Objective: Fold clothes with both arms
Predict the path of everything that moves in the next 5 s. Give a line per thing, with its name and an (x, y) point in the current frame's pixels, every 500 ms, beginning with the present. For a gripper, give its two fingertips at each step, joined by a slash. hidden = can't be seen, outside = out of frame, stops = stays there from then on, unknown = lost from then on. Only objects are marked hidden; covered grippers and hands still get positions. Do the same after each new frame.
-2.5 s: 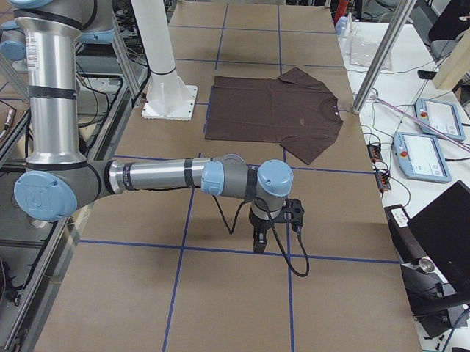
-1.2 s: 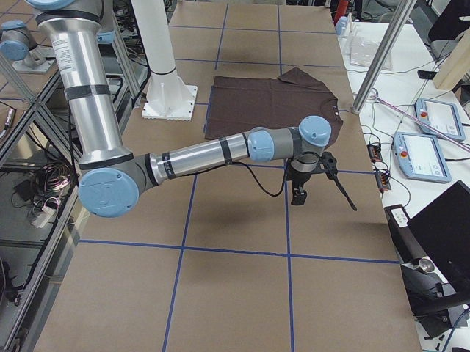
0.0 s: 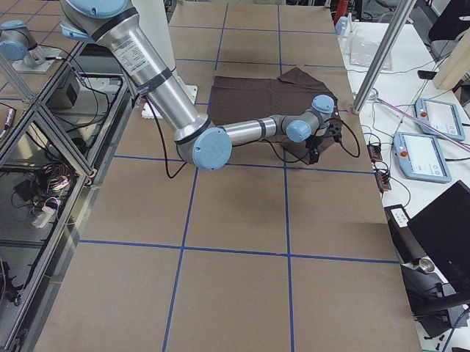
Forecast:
robot's left gripper: outside outside outside outside outside outside outside outside outside/(294, 3) (294, 34)/(294, 41) (295, 58)/(296, 65)
robot's right gripper: (307, 148)/(310, 164) (307, 151)/(310, 165) (306, 155)/(309, 167) (306, 160)/(307, 163) (310, 152)/(310, 153) (314, 129)/(314, 130) (306, 116)/(306, 116) (303, 116)/(304, 118) (303, 109)/(306, 121) (300, 111)/(302, 125) (300, 116)/(302, 132)

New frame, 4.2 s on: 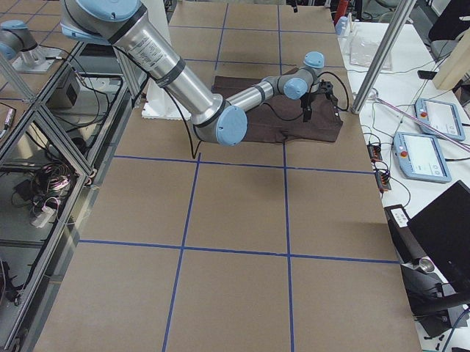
robot's left gripper: (297, 7)/(295, 15) (293, 45)/(294, 52) (295, 61)/(296, 69) (296, 64)/(298, 72) (297, 65)/(298, 72) (297, 65)/(298, 72) (297, 67)/(298, 72) (297, 68)/(298, 72) (297, 70)/(297, 70) (302, 69)/(302, 69) (306, 77)/(306, 78)
robot's right gripper: (302, 108)/(304, 121) (300, 114)/(302, 129) stops

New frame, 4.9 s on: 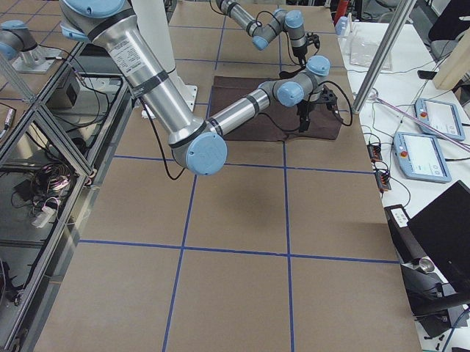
robot's left gripper: (305, 74)/(305, 75) (305, 84)/(305, 84) (302, 90)/(302, 90) (304, 91)/(304, 91) (305, 90)/(306, 94) (301, 85)/(303, 92) (286, 70)/(287, 77) (271, 49)/(271, 55) (268, 45)/(268, 51) stops
robot's right gripper: (298, 116)/(300, 131) (299, 116)/(301, 132) (299, 117)/(301, 133) (299, 117)/(301, 133) (299, 117)/(301, 133) (295, 118)/(297, 134) (267, 117)/(265, 133) (236, 123)/(232, 137) (221, 126)/(217, 140) (216, 128)/(212, 142) (214, 134)/(212, 140)

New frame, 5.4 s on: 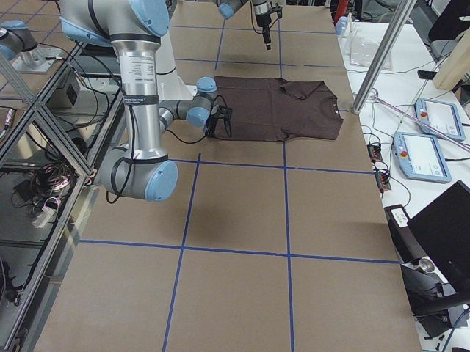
dark brown T-shirt: (274, 109) (274, 108) (275, 108) (275, 107) (275, 107) (275, 107) (275, 107) (270, 107) (264, 106) stops
robot's left gripper: (269, 43)/(269, 50) (264, 46)/(265, 53) (237, 64)/(242, 70) (222, 71)/(227, 77) (214, 73)/(219, 80) (214, 74)/(218, 80) (215, 77)/(216, 79) (215, 74)/(215, 75) (206, 63)/(206, 63) (189, 48)/(189, 49) (201, 49)/(201, 49)
robot's right gripper: (212, 135)/(212, 136) (212, 127)/(212, 128) (213, 120)/(213, 121) (214, 118)/(214, 118) (215, 116)/(214, 116) (215, 115)/(215, 116) (216, 114)/(216, 115) (215, 113)/(215, 113) (203, 109)/(202, 109) (192, 105)/(192, 106) (208, 105)/(208, 106)

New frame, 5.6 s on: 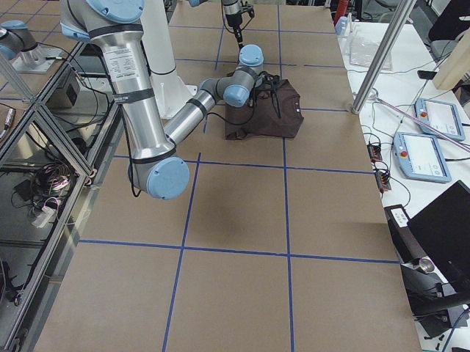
dark brown T-shirt: (261, 105) (267, 104) (269, 105) (270, 106) (270, 106) (270, 106) (270, 106) (270, 107) (269, 108) (266, 109) (264, 111)
robot's left gripper: (238, 48)/(238, 48) (268, 55)/(268, 55) (286, 63)/(286, 63) (288, 64)/(288, 64) (289, 66)/(289, 66) (290, 65)/(290, 67) (288, 61)/(292, 68) stops
robot's right gripper: (250, 104)/(250, 104) (284, 112)/(284, 112) (298, 118)/(298, 119) (299, 126)/(299, 126) (297, 124)/(297, 124) (294, 124)/(293, 128) (282, 118)/(280, 133) (258, 122)/(256, 136) (250, 126)/(248, 140) (246, 131)/(246, 140) (239, 137)/(239, 137)

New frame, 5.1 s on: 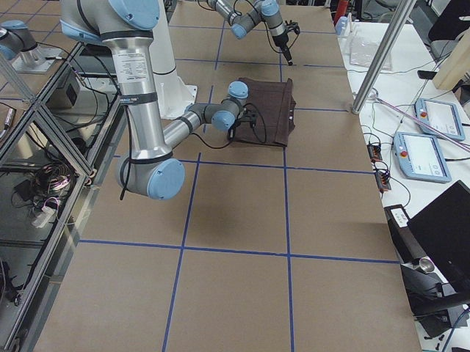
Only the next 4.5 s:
dark brown T-shirt: (263, 111) (235, 122) (232, 123) (232, 123) (231, 123) (231, 123) (231, 123) (233, 119) (243, 112) (249, 107)
robot's left gripper: (287, 58)/(291, 65) (284, 60)/(288, 67) (267, 68)/(272, 74) (231, 80)/(238, 87) (225, 83)/(231, 91) (225, 85)/(231, 92) (226, 88)/(230, 92) (228, 90)/(228, 90) (244, 83)/(244, 83) (274, 77)/(274, 77)
robot's right gripper: (230, 137)/(230, 138) (188, 135)/(188, 135) (188, 120)/(185, 129) (213, 105)/(208, 121) (220, 103)/(215, 118) (221, 103)/(215, 119) stops

